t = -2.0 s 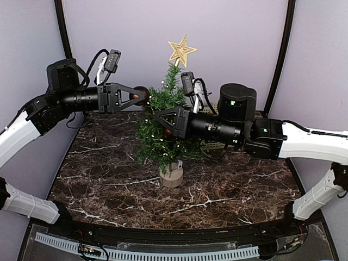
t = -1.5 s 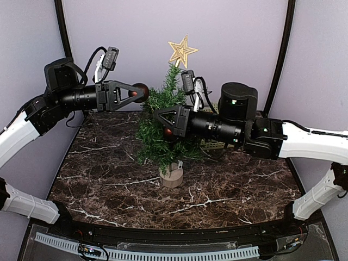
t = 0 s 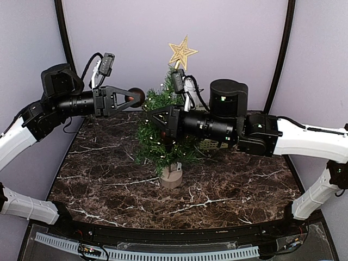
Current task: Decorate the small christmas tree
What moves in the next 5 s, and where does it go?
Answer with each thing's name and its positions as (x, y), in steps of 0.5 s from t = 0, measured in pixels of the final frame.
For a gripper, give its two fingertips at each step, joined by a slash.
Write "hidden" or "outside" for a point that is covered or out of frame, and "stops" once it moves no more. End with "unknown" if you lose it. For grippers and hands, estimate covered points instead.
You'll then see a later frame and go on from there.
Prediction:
dark red bauble: (135, 97) (139, 98) (144, 99) (142, 100) (144, 119) (146, 124) stops
robot's left gripper: (138, 97)/(139, 98) (144, 98)/(144, 99) (147, 99)/(148, 100) (148, 99)/(149, 100) (139, 96)/(141, 97) (130, 108)/(133, 110) (118, 118)/(124, 116) (119, 170)/(127, 164) (142, 183)/(150, 177) (154, 178)/(161, 173) (158, 182)/(165, 177)
robot's right gripper: (148, 114)/(149, 114) (152, 114)/(152, 114) (155, 114)/(155, 114) (160, 113)/(160, 113) (159, 115)/(160, 115) (156, 114)/(162, 113) (163, 115)/(171, 109) (218, 107)/(227, 110) (207, 154)/(214, 158) (188, 165)/(194, 168) (179, 169)/(183, 171)

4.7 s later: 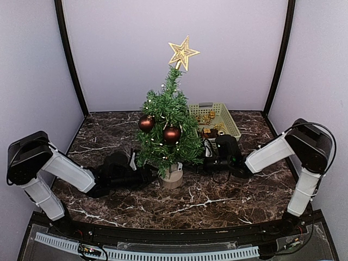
pale green plastic basket: (214, 127) (214, 127) (214, 127) (214, 127) (214, 127) (214, 127) (214, 127) (218, 131) (222, 136) (224, 139) (225, 140)
shiny gold bauble: (221, 134) (221, 134) (221, 134) (221, 134) (221, 134) (221, 134) (221, 134) (223, 140) (226, 146) (229, 150) (229, 151)
gold berry sprig: (224, 136) (224, 136) (224, 136) (224, 136) (224, 136) (224, 136) hidden hidden hidden (233, 153) (233, 153)
robot's left gripper: (156, 178)/(163, 172) (160, 180)/(165, 176) (160, 176)/(163, 173) (156, 164)/(160, 161) (156, 164)/(162, 162) (123, 155)/(136, 149) (106, 149)/(119, 143) (102, 152)/(115, 146) (100, 152)/(113, 146) (96, 151)/(109, 145) (95, 153)/(108, 147)
robot's right gripper: (182, 165)/(187, 168) (179, 169)/(182, 170) (179, 167)/(181, 168) (173, 173)/(175, 174) (167, 183)/(169, 184) (201, 159)/(210, 163) (217, 124)/(228, 127) (215, 137)/(225, 137) (223, 146)/(235, 146) (225, 151)/(236, 150) (224, 148)/(233, 146)

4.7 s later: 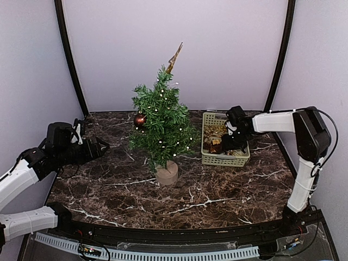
shiny gold bauble: (229, 151) (230, 150) (236, 124) (235, 120) (232, 120) (234, 114) (240, 106) (245, 98) (249, 97) (251, 101) (255, 103)
gold berry sprig: (233, 153) (233, 152) (236, 132) (237, 132) (230, 131) (230, 125) (235, 118) (238, 111) (237, 114) stops
robot's left gripper: (96, 152)/(109, 146) (95, 153)/(108, 147) (93, 142)/(105, 138) (99, 136)/(108, 134) (96, 135)/(104, 134) (96, 138)/(104, 137) (96, 124)/(101, 123) (143, 104)/(149, 112) (202, 128)/(217, 147) (214, 126)/(236, 142) (221, 123)/(243, 137)
robot's right gripper: (224, 148)/(234, 147) (224, 146)/(233, 145) (231, 115)/(240, 115) (231, 116)/(239, 117) (221, 136)/(229, 137) (223, 137)/(232, 137) (230, 109)/(239, 110) (237, 90)/(244, 92) (241, 89)/(244, 90) (246, 93)/(244, 93) (254, 95)/(247, 94)

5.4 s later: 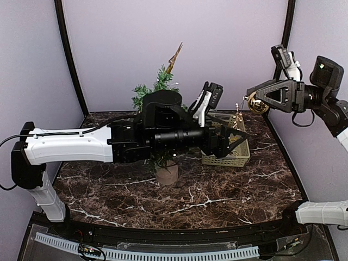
shiny gold bauble: (258, 103) (258, 105) (258, 120) (253, 125) (253, 126) (253, 125) (252, 125) stops
gold berry sprig: (238, 116) (238, 116) (239, 116) (234, 114) (199, 118) (173, 129) (166, 141) (164, 139) (163, 139) (157, 142) (154, 143)
robot's left gripper: (228, 125)/(246, 136) (238, 125)/(242, 127) (237, 124)/(240, 125) (234, 123)/(236, 124) (207, 127)/(208, 128) (163, 145)/(165, 146) (159, 145)/(161, 146) (159, 144)/(162, 145) (159, 149)/(162, 150) (154, 150)/(159, 151) (146, 146)/(158, 149)
robot's right gripper: (257, 95)/(248, 94) (258, 97)/(248, 96) (258, 115)/(248, 112) (251, 119)/(245, 118) (253, 117)/(247, 115) (250, 118)/(245, 117) (250, 118)/(244, 117) stops

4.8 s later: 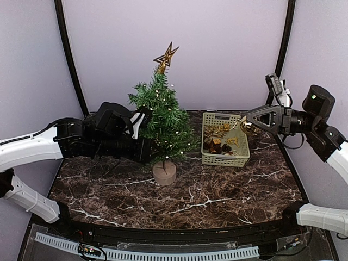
shiny gold bauble: (250, 125) (250, 125) (229, 133) (207, 141) (189, 148) (188, 147) (187, 146) (187, 146) stops
robot's left gripper: (151, 148)/(161, 151) (141, 147)/(155, 151) (114, 125)/(126, 127) (155, 128)/(165, 133) (159, 142)/(167, 146) (164, 149)/(171, 153) (166, 153)/(172, 156) (168, 153)/(172, 154) (167, 150)/(169, 150) stops
robot's right gripper: (247, 118)/(242, 117) (248, 118)/(242, 116) (234, 124)/(229, 123) (197, 134)/(193, 132) (183, 141)/(183, 140) (181, 138)/(182, 138) (181, 138)/(182, 139) (181, 138)/(182, 139) (181, 139)/(182, 139) (181, 141)/(183, 141) (181, 142)/(183, 142)

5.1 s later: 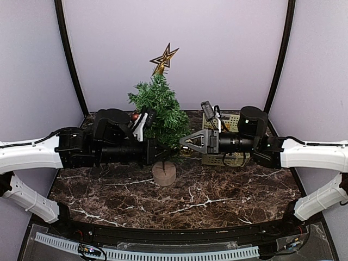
shiny gold bauble: (186, 149) (186, 149) (186, 148) (185, 149) (185, 150) (186, 152) (187, 154) (188, 156) stops
robot's left gripper: (168, 149)/(169, 149) (167, 144)/(168, 144) (167, 144)/(168, 144) (168, 146)/(169, 146) (167, 147)/(170, 147) (162, 147)/(167, 147) (139, 145)/(149, 147) (122, 154)/(132, 153) (108, 162)/(119, 157) (106, 157)/(116, 152) (106, 159)/(117, 155)
robot's right gripper: (180, 142)/(183, 142) (180, 141)/(182, 142) (180, 139)/(182, 140) (178, 141)/(181, 141) (179, 144)/(183, 144) (180, 144)/(184, 144) (189, 138)/(194, 138) (214, 124)/(223, 128) (226, 134)/(237, 136) (222, 128)/(231, 128) (221, 130)/(231, 130)

